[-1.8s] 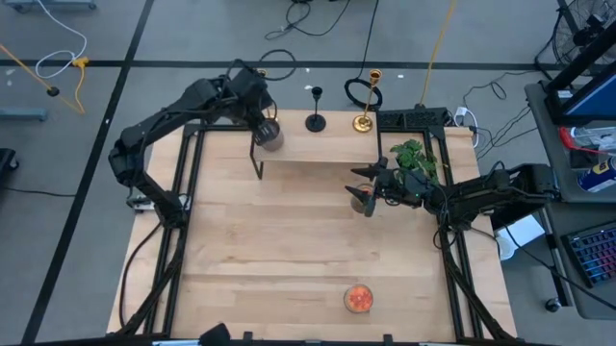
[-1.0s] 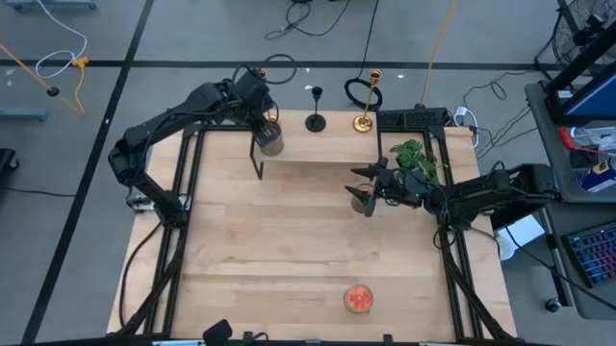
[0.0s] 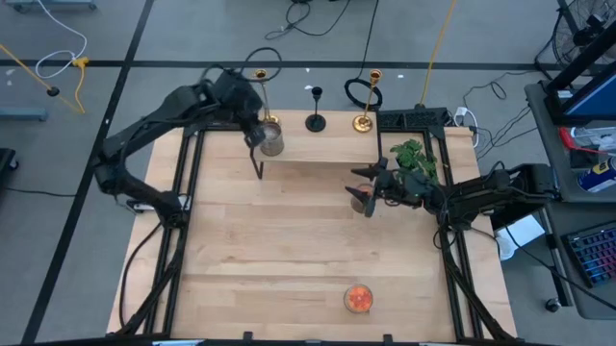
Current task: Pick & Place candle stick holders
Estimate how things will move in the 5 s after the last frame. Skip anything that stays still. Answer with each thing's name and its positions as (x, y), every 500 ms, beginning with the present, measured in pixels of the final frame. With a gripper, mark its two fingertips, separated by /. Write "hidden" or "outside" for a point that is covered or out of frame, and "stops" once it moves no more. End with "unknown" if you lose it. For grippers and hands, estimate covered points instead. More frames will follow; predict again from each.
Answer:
glass holder with orange candle: (363, 198) (363, 198) (363, 198) (363, 198) (363, 198) (363, 198) (369, 195) (352, 192) (352, 159) (360, 144) (364, 145)
robot's left gripper: (257, 117)/(260, 122) (248, 147)/(249, 154) (263, 192)/(263, 199) (271, 200)/(270, 207) stops
robot's right gripper: (345, 185)/(351, 170) (344, 197)/(347, 180) (344, 198)/(346, 181) (337, 219)/(337, 202) (349, 217)/(352, 201) (359, 209)/(364, 195) (362, 199)/(364, 195) (348, 199)/(348, 198) (350, 169)/(350, 169) (355, 145)/(355, 145) (359, 145)/(360, 145)

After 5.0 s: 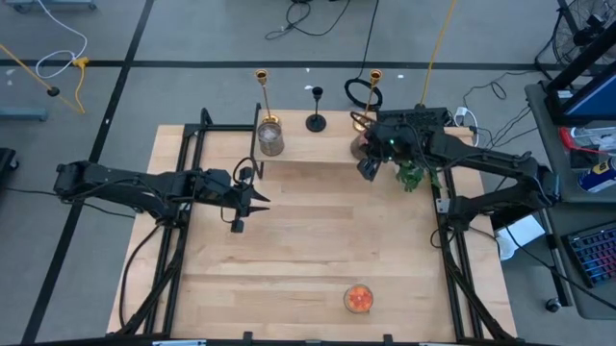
glass holder with orange candle: (358, 299) (358, 299) (358, 299) (358, 299) (358, 299) (358, 299) (358, 299) (358, 299) (354, 293) (336, 264) (318, 235)
robot's right gripper: (359, 145)/(360, 145) (359, 144)/(360, 142) (358, 144)/(359, 142) (355, 140)/(356, 138) (343, 141)/(345, 137) (337, 203)/(336, 191) (353, 278)/(348, 267) (356, 292)/(353, 282) (355, 284)/(354, 282) (349, 278)/(349, 278) (326, 231)/(326, 231)

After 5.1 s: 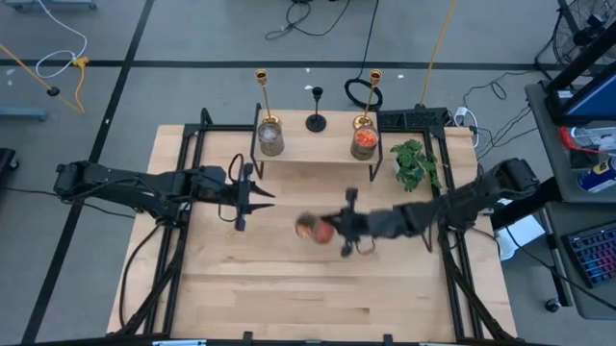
glass holder with orange candle: (315, 229) (316, 160) (330, 142) (322, 144) (322, 144) (324, 144) (329, 144) (330, 143) (330, 142) (329, 139) (324, 136)
robot's right gripper: (320, 215)/(320, 215) (323, 142)/(323, 142) (337, 126)/(337, 126) (330, 128)/(330, 128) (327, 126)/(327, 125) (326, 125)/(327, 123) (321, 124)/(325, 117) (332, 144)/(335, 134) (339, 146)/(344, 133) (334, 147)/(341, 132) (326, 146)/(331, 130)

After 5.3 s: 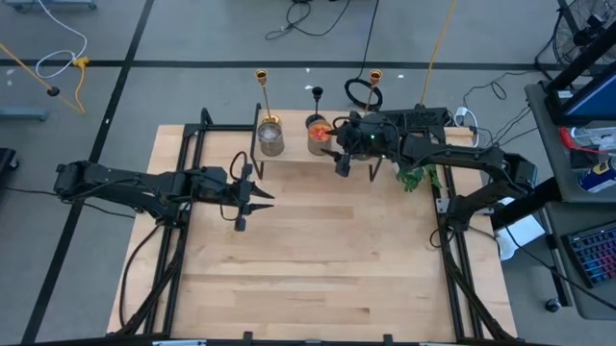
robot's left gripper: (274, 198)/(274, 205) (267, 188)/(267, 195) (239, 175)/(240, 182) (247, 184)/(248, 190) (248, 190)/(249, 196) stops
robot's right gripper: (322, 147)/(326, 131) (329, 164)/(332, 145) (361, 190)/(361, 174) (379, 190)/(380, 187) (384, 194)/(384, 193) stops

